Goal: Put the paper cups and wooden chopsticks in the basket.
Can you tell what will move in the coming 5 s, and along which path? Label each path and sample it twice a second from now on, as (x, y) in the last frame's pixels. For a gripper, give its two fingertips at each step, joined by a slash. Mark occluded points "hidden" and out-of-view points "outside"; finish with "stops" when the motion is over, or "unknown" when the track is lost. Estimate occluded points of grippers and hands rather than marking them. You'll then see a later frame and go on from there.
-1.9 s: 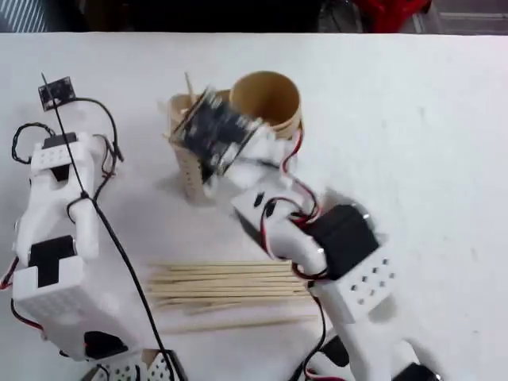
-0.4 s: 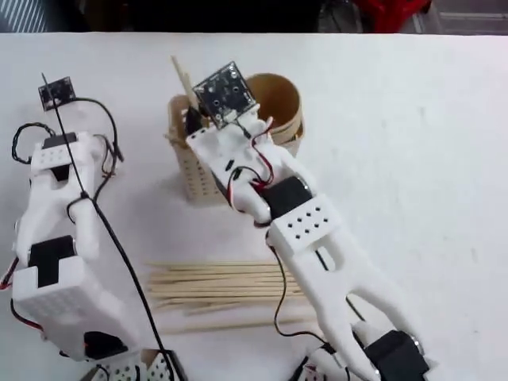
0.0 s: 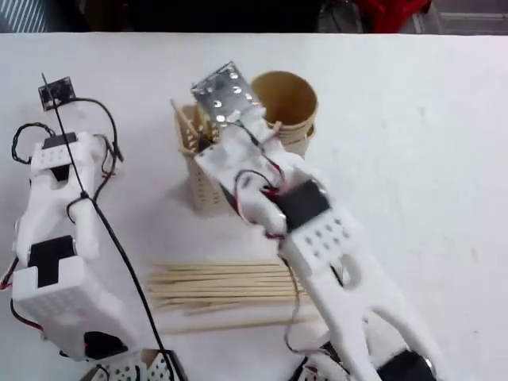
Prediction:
stack of brown paper cups: (282, 113) (271, 117) stops
wooden chopstick: (234, 264) (234, 264) (234, 264) (232, 261) (244, 257) (248, 256) (248, 256) (245, 254) (243, 252) stops
wooden chopstick: (242, 268) (242, 268) (242, 268) (237, 266) (245, 260) (248, 259) (248, 259) (244, 256) (240, 253) stops
wooden chopstick: (237, 279) (237, 279) (237, 279) (235, 273) (245, 265) stops
wooden chopstick: (233, 271) (233, 271) (233, 271) (232, 267) (241, 260) (243, 258) (243, 258) (242, 257) stops
wooden chopstick: (230, 275) (230, 275) (230, 275) (230, 270) (240, 262) stops
right gripper: (201, 135)/(217, 125) (230, 226)/(242, 214) (235, 283)/(243, 270) (230, 275)/(236, 262) (234, 263)/(239, 253) (234, 266)/(240, 254) (230, 262)/(235, 250) (227, 259)/(233, 247) (226, 257)/(232, 245) (225, 254)/(231, 244) (225, 250)/(229, 244)

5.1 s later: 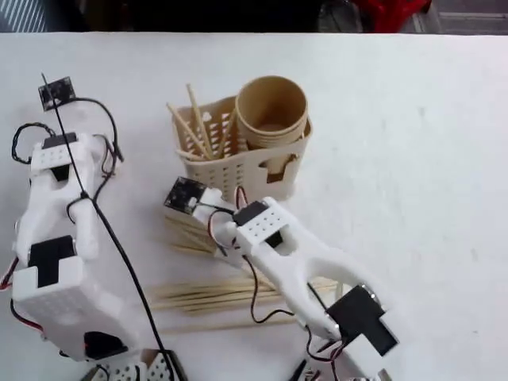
wooden chopstick: (240, 251) (238, 237) (219, 174) (199, 111) (189, 86) (194, 118) (197, 137) stops
wooden chopstick: (237, 251) (235, 248) (234, 248) (234, 248) (233, 248) (233, 248) (233, 248) (233, 243) (232, 235) (217, 181) (200, 122)
wooden chopstick: (248, 264) (248, 266) (248, 266) (248, 266) (248, 266) (248, 266) (248, 266) (248, 267) (246, 272) stops
wooden chopstick: (241, 254) (237, 251) (236, 251) (235, 250) (235, 250) (235, 250) (235, 250) (234, 248) (231, 247) (227, 247) (226, 247)
wooden chopstick: (243, 260) (237, 257) (234, 257) (232, 256) (230, 256) (230, 256) (230, 256) (231, 252) (230, 249) (227, 249) (226, 248)
right gripper: (225, 249)/(229, 244) (233, 238)/(237, 233) (214, 176)/(220, 172) (194, 115)/(203, 111) (191, 112)/(201, 106) (210, 197)/(220, 187) (219, 252)/(228, 239) (217, 250)/(224, 239) (223, 237)/(227, 231) (216, 188)/(221, 183) (201, 131)/(207, 127)

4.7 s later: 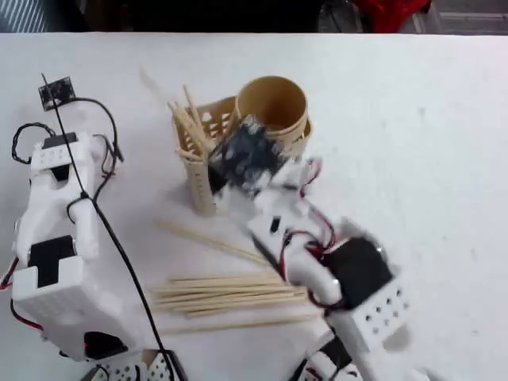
wooden chopstick: (208, 147) (195, 105) (186, 82) (190, 115) (193, 136) stops
right gripper: (210, 159)/(216, 154) (194, 113)/(202, 109) (190, 94)/(201, 88) (207, 142)/(221, 133) (215, 227)/(225, 215) (218, 266)/(227, 252) (223, 264)/(230, 250) (224, 267)/(230, 255) (226, 286)/(231, 274) (224, 319)/(228, 307) (232, 334)/(235, 323)

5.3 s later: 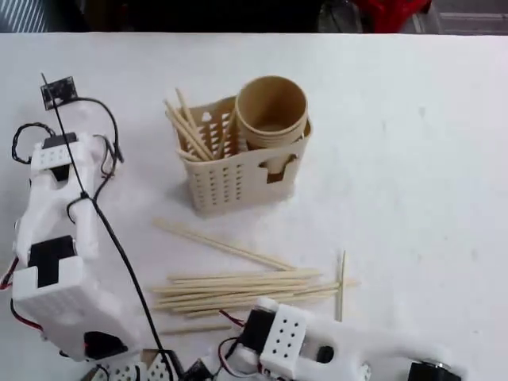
wooden chopstick: (245, 275) (232, 260) (216, 239) (216, 234) (218, 230) (222, 228) (214, 196) (190, 126) (174, 86) (181, 114) (193, 134)
wooden chopstick: (248, 283) (242, 269) (235, 252) (235, 252) (234, 247) (233, 237) (223, 203) (200, 133) (180, 87) (192, 118) (213, 125)
pile of wooden chopsticks: (242, 300) (242, 284) (242, 267) (242, 267) (241, 274) (239, 285) (238, 292) stops
left gripper: (79, 163)/(89, 161) (79, 163)/(89, 161) (79, 163)/(89, 161) (76, 164)/(85, 162) (72, 165)/(81, 163) (70, 165)/(79, 164) (68, 166)/(78, 164) (68, 166)/(78, 164) (68, 166)/(78, 164) (68, 166)/(78, 164) (72, 168)/(82, 166)
right gripper: (237, 343)/(239, 332) (246, 305)/(250, 294) (255, 276)/(260, 265) (237, 267)/(242, 252) (225, 255)/(230, 242) (229, 243)/(234, 235) (222, 209)/(227, 203) (193, 137)/(201, 131) (160, 75)/(176, 64) (174, 106)/(199, 87) (215, 200)/(234, 184)

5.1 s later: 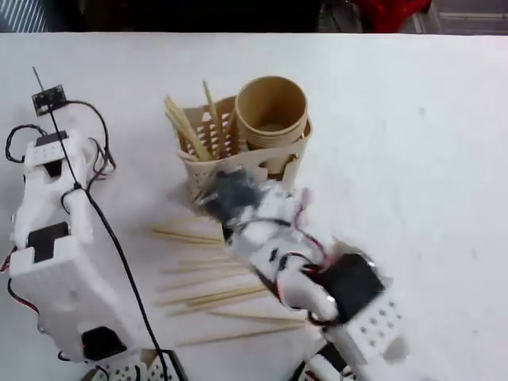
wooden chopstick: (216, 125) (216, 125) (216, 125) (215, 123) (196, 125) (195, 123) (195, 123) (195, 123) (195, 123) (195, 123) hidden
wooden chopstick: (225, 239) (222, 238) (223, 238) (225, 239) (225, 239) (225, 239) (226, 241) (227, 244) (226, 242) (224, 237) (201, 182)
wooden chopstick: (225, 243) (225, 243) (225, 243) (225, 243) (225, 243) (225, 243) (226, 246) (227, 248) (226, 246) (225, 241) (197, 181)
right gripper: (225, 222)/(241, 208) (232, 255)/(243, 238) (237, 268)/(244, 249) (237, 257)/(245, 237) (232, 254)/(240, 236) (230, 250)/(237, 235) (232, 252)/(237, 239) (234, 253)/(238, 244) (233, 250)/(236, 242) (229, 243)/(232, 237) (200, 186)/(207, 179)

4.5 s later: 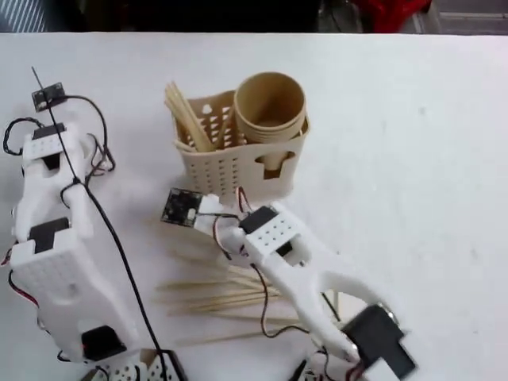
wooden chopstick: (224, 237) (201, 182) (179, 127) (181, 138) (222, 249) (234, 249) (234, 245) (240, 233) (228, 198) (212, 159) (196, 119)
wooden chopstick: (225, 241) (197, 181) (168, 122) (171, 133) (221, 252) (235, 259) (237, 258) (238, 256) (237, 254) (235, 253) (233, 252)
right gripper: (229, 243)/(232, 237) (200, 186)/(207, 179) (172, 130)/(182, 121) (180, 142)/(189, 133) (241, 258)/(245, 251) (247, 267)/(252, 252) (237, 259)/(243, 243) (232, 238)/(236, 230) (216, 196)/(220, 189) (196, 150)/(202, 142) (175, 103)/(184, 95)

